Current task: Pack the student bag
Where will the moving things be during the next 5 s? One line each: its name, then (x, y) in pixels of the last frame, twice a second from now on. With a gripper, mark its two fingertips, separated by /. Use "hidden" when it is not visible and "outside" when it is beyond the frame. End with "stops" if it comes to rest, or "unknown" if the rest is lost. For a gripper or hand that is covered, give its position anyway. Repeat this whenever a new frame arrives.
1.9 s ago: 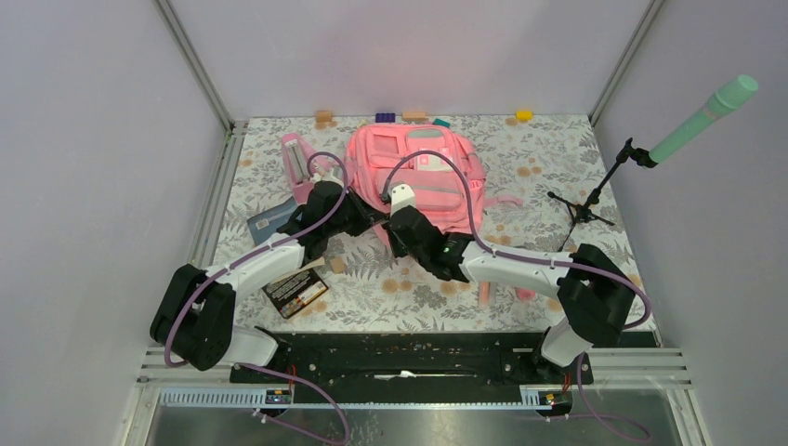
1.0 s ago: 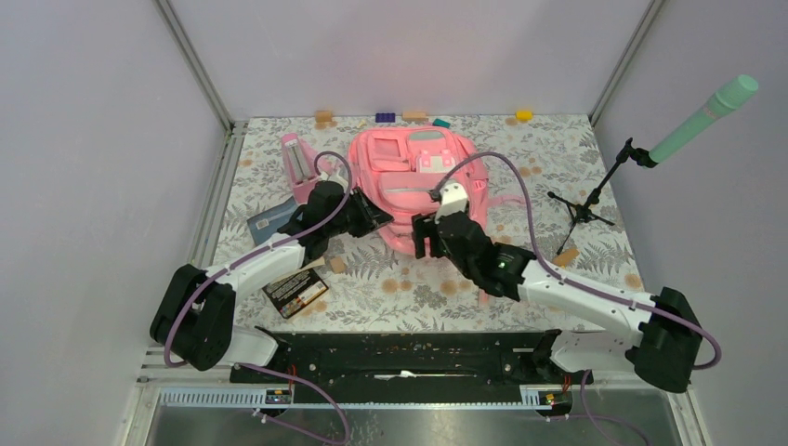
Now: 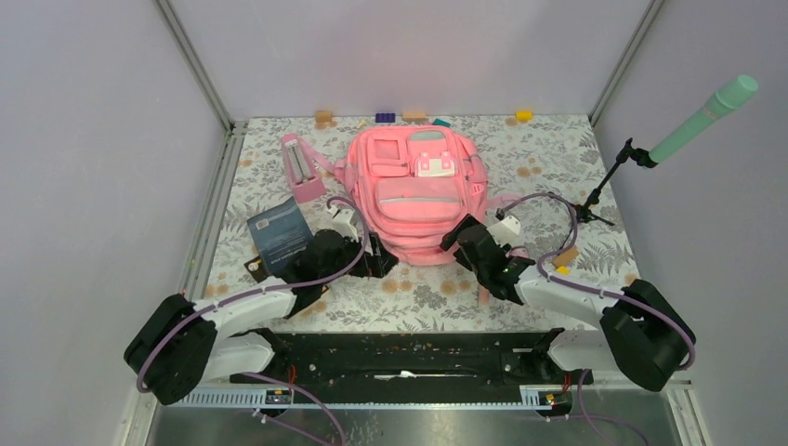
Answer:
robot's left gripper: (370, 254)/(397, 258) (384, 226)/(413, 238) (397, 236)/(421, 258) (403, 229)/(421, 247) (413, 235)/(414, 236) (412, 209)/(412, 209) (414, 208)/(414, 208) (404, 200)/(404, 200) (396, 195)/(396, 195) (382, 180)/(382, 180) (381, 143)/(381, 143)
robot's right gripper: (446, 236)/(471, 253) (443, 235)/(463, 253) (446, 239)/(466, 257) (448, 241)/(466, 258) (449, 242)/(467, 259) (447, 239)/(465, 254) (445, 235)/(461, 249) (450, 247)/(450, 247) (455, 243)/(455, 243) (469, 237)/(469, 237) (477, 239)/(477, 239)

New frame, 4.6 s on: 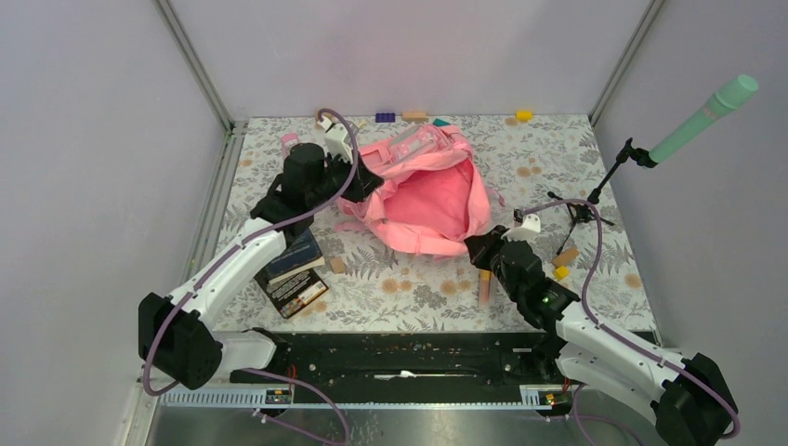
pink backpack: (419, 190) (416, 187) (409, 192) (397, 201) (398, 206) (420, 212) (450, 194) stops
robot's left gripper: (380, 178)/(380, 178) (382, 139)/(382, 139) (383, 147)/(383, 147) (375, 180)/(375, 180) (375, 186)/(375, 186) (374, 171)/(390, 188) (307, 209)/(340, 210) (237, 233)/(262, 211) (247, 244)/(269, 223) (260, 233)/(277, 215) (275, 230)/(282, 221)
robot's right gripper: (470, 238)/(470, 238) (478, 240)/(478, 240) (469, 237)/(495, 241) (438, 208)/(469, 192) (411, 187)/(419, 177) (447, 186)/(447, 186) (456, 189)/(456, 189) stops

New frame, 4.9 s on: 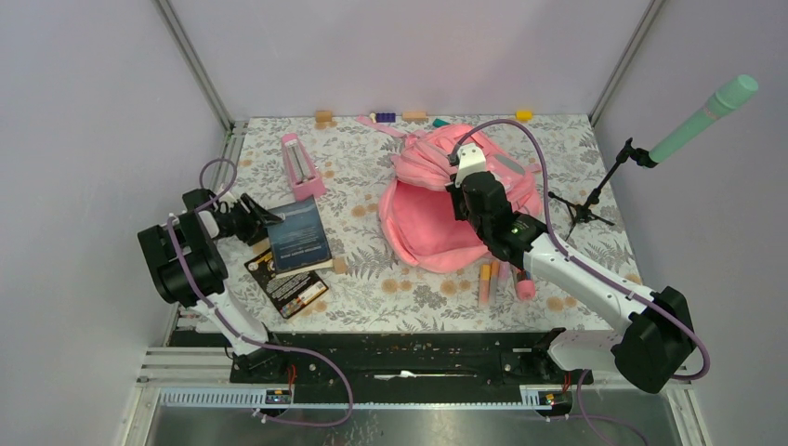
dark blue book: (298, 237) (314, 233) (303, 207) (341, 225) (398, 243) (417, 243) (408, 238) stops
robot's left gripper: (274, 230)/(281, 220) (287, 221)/(288, 219) (278, 196)/(280, 195) (316, 204)/(318, 204) (378, 218)/(380, 218) (406, 217)/(408, 217) (403, 202)/(406, 202) (398, 203)/(401, 203) (378, 205)/(403, 206) (351, 223)/(378, 218) (363, 240)/(379, 229)

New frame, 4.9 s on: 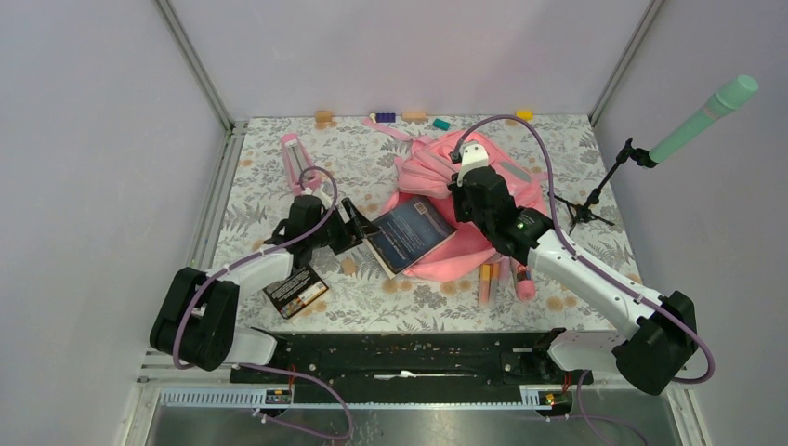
dark blue book: (409, 235) (412, 232) (416, 228) (424, 224) (432, 222) (439, 219) (438, 221) (437, 226) (436, 226) hidden hidden
black paperback book: (287, 278) (287, 278) (287, 278) (287, 278) (287, 278) (287, 278) (287, 278) (287, 278) (287, 278) (287, 278) (305, 270)
robot's left gripper: (362, 240)/(379, 229) (377, 235)/(379, 234) (385, 222)/(387, 220) (405, 213)/(406, 211) (421, 208)/(423, 205) (417, 209)/(427, 202) (396, 202)/(420, 198) (332, 226)/(361, 218) (268, 265)/(294, 242) (250, 292)/(270, 262) (279, 278)/(295, 255)
robot's right gripper: (457, 196)/(457, 196) (457, 197)/(457, 197) (456, 195)/(456, 195) (456, 194)/(456, 194) (456, 194)/(456, 194) (456, 194)/(456, 194) (457, 194)/(457, 194) (457, 194)/(457, 194) (452, 196)/(457, 195) (448, 201)/(482, 192) (428, 214)/(460, 205)

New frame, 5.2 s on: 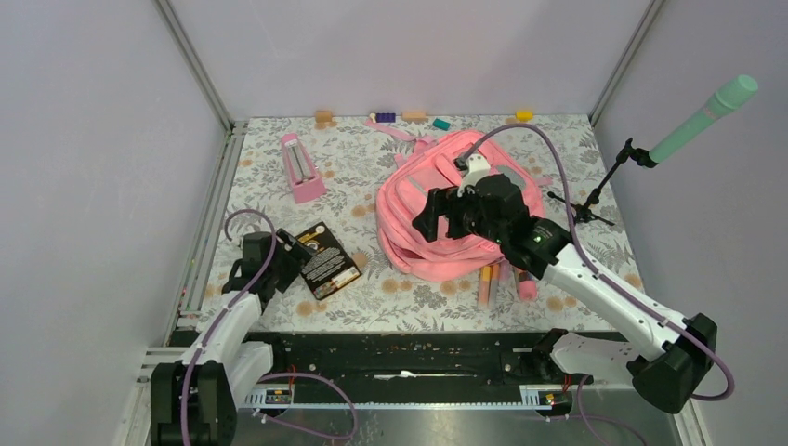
black paperback book: (321, 261) (328, 259) (334, 256) (338, 252) (342, 249) (344, 244) (344, 235) (343, 229) (355, 224) (377, 233) (386, 248)
small wooden block: (359, 259) (365, 254) (370, 253) (373, 252) (374, 251) (374, 251) (374, 251) (374, 251) hidden hidden hidden
robot's left gripper: (297, 273)/(314, 252) (294, 273)/(313, 249) (307, 266)/(317, 254) (314, 255)/(314, 255) (314, 245)/(314, 245) (317, 237)/(318, 237) (318, 227)/(318, 227) (316, 216)/(316, 216) (322, 217)/(328, 214) (347, 233)/(355, 238) (386, 256)/(384, 261)
robot's right gripper: (413, 222)/(444, 213) (360, 238)/(389, 227) (340, 237)/(367, 226) (342, 244)/(368, 233) (349, 242)/(377, 230) (357, 232)/(382, 226) (350, 232)/(372, 229) (354, 222)/(364, 221) (367, 219)/(370, 218) (394, 227)/(396, 224) (410, 248)/(412, 244)

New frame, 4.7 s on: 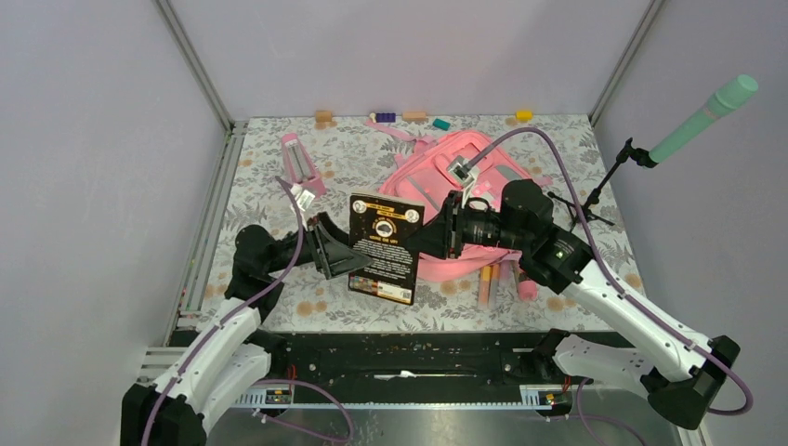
black paperback book: (385, 248) (387, 249) (388, 250) (395, 243) (453, 225) (486, 223) (492, 228) (494, 237) (492, 246) (468, 254) (427, 261)
robot's left gripper: (371, 246)/(372, 257) (388, 261)/(387, 262) (386, 255)/(385, 257) (392, 249)/(392, 251) (379, 212)/(398, 234) (393, 221)/(412, 250) (398, 222)/(414, 252) (403, 228)/(405, 231) (400, 214)/(401, 214) (407, 194)/(408, 194) (410, 195)/(410, 195)
robot's right gripper: (404, 242)/(406, 238) (412, 249)/(415, 244) (399, 275)/(408, 254) (397, 255)/(398, 253) (451, 233)/(456, 231) (486, 230)/(492, 230) (488, 236)/(493, 235) (490, 243)/(495, 243) (490, 254)/(495, 254) (469, 264)/(473, 264) (418, 275)/(422, 275)

